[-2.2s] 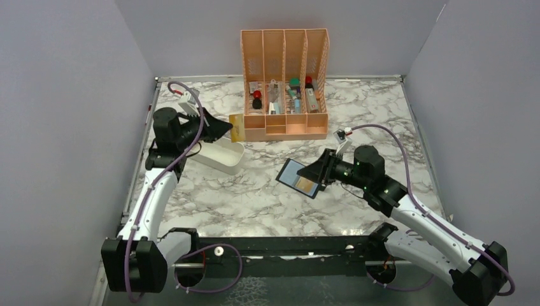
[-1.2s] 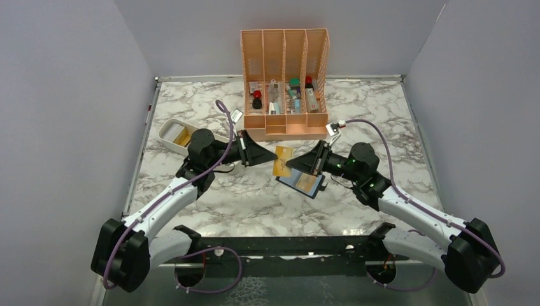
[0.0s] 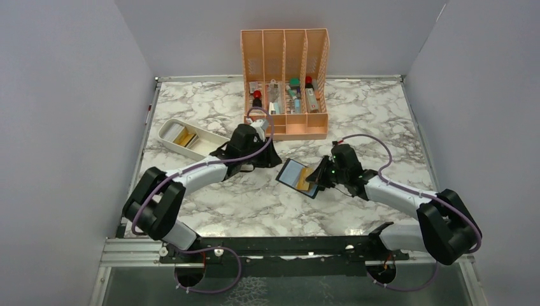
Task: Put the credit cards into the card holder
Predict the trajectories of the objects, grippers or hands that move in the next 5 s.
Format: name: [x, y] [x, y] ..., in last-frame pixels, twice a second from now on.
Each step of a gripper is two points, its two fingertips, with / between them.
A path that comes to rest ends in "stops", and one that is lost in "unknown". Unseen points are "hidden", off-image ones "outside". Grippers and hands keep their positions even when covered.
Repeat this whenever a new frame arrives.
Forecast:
robot's left gripper: [274, 160]/[281, 161] [278, 168]/[285, 169] [286, 176]/[290, 177] [284, 181]/[288, 182] [284, 182]/[288, 182] [285, 182]/[288, 182] [285, 182]/[288, 183] stops

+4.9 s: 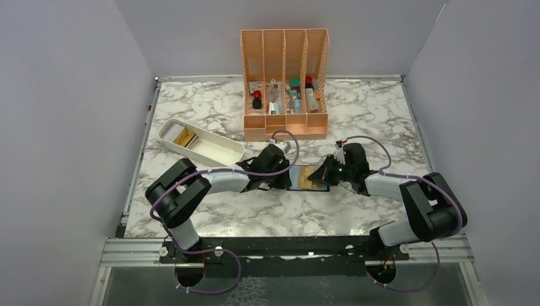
gold credit card: [310, 178] [314, 175] [315, 175] [311, 175] [304, 177] [300, 180] stops
robot's right gripper: [309, 178]/[309, 178] [311, 173]/[317, 175] [316, 174]/[319, 174] [312, 174]/[316, 175] [304, 178]/[309, 178] [299, 181]/[309, 181] [307, 176]/[324, 177] [308, 176]/[324, 177] [307, 175]/[322, 175] [302, 175]/[315, 175] [298, 176]/[310, 176]

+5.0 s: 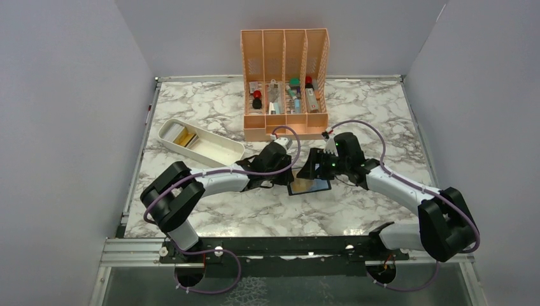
robot's left gripper: [289, 178]/[293, 179] [288, 177]/[293, 178] [288, 177]/[293, 178] [288, 170]/[292, 172] [244, 142]/[254, 144] [190, 124]/[202, 127] [172, 130]/[186, 134] [170, 133]/[181, 137] [173, 128]/[178, 130] [174, 126]/[178, 127] [170, 130]/[183, 135]
robot's right gripper: [297, 175]/[310, 176] [303, 176]/[307, 176] [307, 176]/[308, 176] [317, 170]/[328, 172] [311, 165]/[329, 164] [308, 166]/[325, 163] [308, 169]/[324, 164] [307, 170]/[323, 166] [306, 172]/[322, 168] [303, 173]/[317, 169] [303, 174]/[316, 169]

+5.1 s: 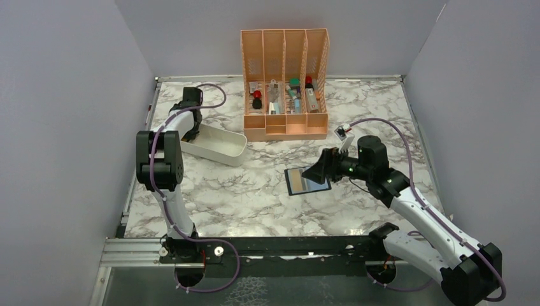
gold credit card: [187, 135] [188, 134] [188, 133] [188, 132] [191, 131] [225, 136] [258, 147] [274, 157] [285, 163] [293, 169] [297, 174]
robot's left gripper: [169, 132]/[183, 137] [171, 132]/[177, 135] [173, 131]/[175, 132] [178, 132]/[178, 132] [188, 124]/[188, 124] [225, 138]/[225, 138] [262, 150]/[262, 150] [275, 160]/[275, 160] [285, 166]/[285, 166] [295, 171]/[295, 171] [299, 178]/[299, 178]
robot's right gripper: [303, 174]/[316, 169] [303, 174]/[317, 169] [303, 174]/[317, 169] [303, 174]/[316, 169] [303, 175]/[317, 173] [313, 172]/[333, 174] [313, 176]/[331, 179] [314, 179]/[327, 181] [308, 189]/[317, 190] [313, 183]/[323, 184] [316, 185]/[323, 186]

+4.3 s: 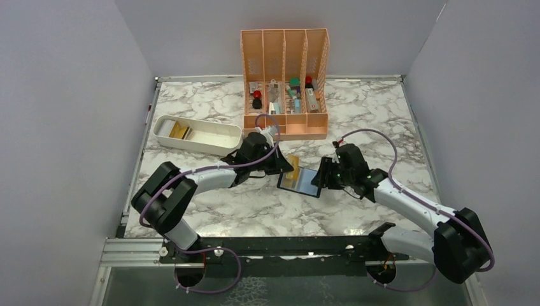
gold credit card: [291, 167] [295, 172] [299, 177] [300, 178] stops
robot's left gripper: [293, 168]/[293, 168] [296, 175]/[296, 175] [300, 178]/[300, 178] [300, 178]/[300, 178] [302, 181]/[302, 181] [300, 181]/[300, 181] [299, 180]/[299, 180] [301, 181]/[301, 181] [303, 184]/[303, 184] stops

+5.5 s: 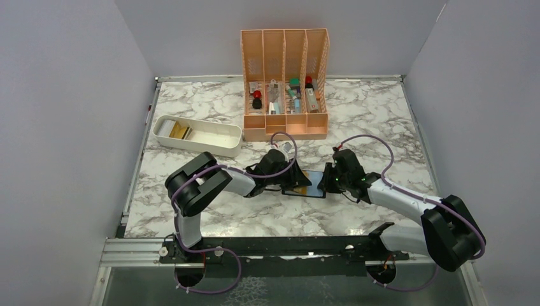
robot's left gripper: [305, 185]/[310, 183] [302, 183]/[309, 181] [297, 178]/[306, 178] [295, 178]/[303, 178] [299, 180]/[302, 180] [299, 176]/[300, 176] stops

